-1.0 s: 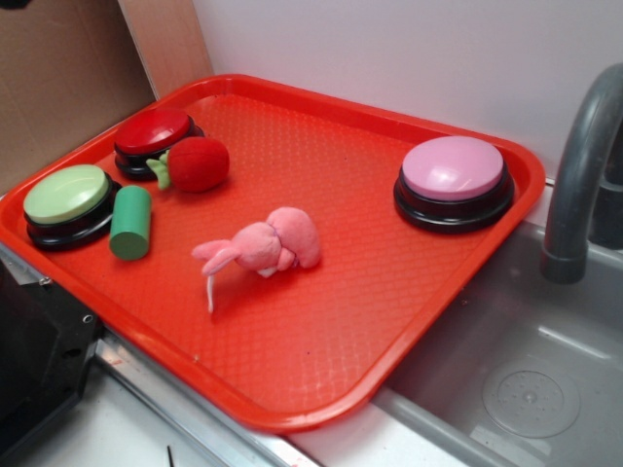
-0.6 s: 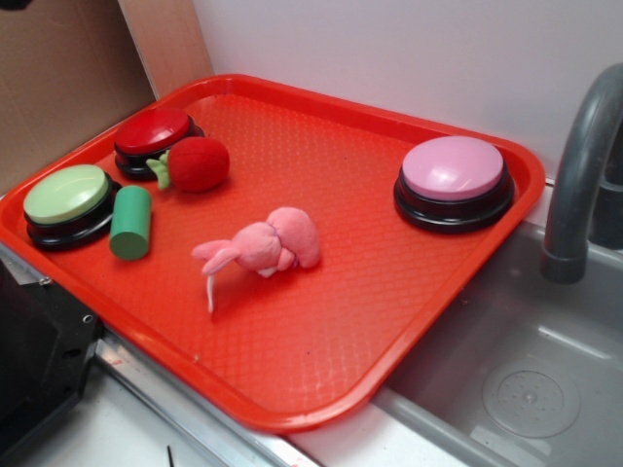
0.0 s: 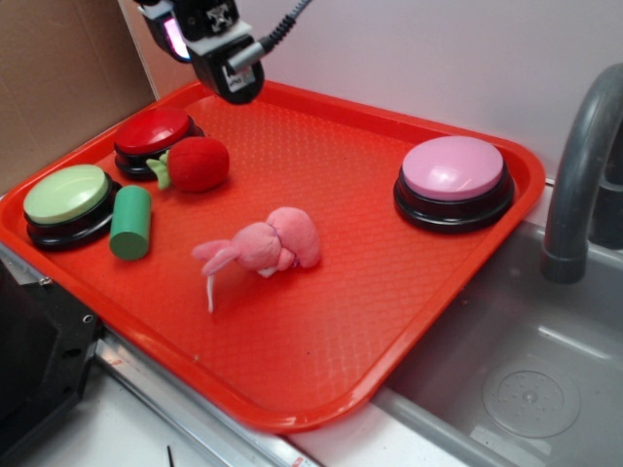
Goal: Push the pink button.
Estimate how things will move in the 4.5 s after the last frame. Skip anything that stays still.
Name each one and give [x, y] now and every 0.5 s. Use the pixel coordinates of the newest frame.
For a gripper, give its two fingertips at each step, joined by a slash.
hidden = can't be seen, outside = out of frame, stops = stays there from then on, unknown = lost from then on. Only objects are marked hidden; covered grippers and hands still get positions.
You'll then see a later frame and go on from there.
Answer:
robot's right gripper: [210, 65]/[254, 93] [213, 65]/[257, 94] [325, 92]/[385, 123] [393, 114]/[452, 151] [432, 146]/[482, 182] [439, 153]/[487, 192] [429, 108]/[478, 151] [407, 57]/[462, 98] [382, 27]/[439, 64] [372, 23]/[431, 55]

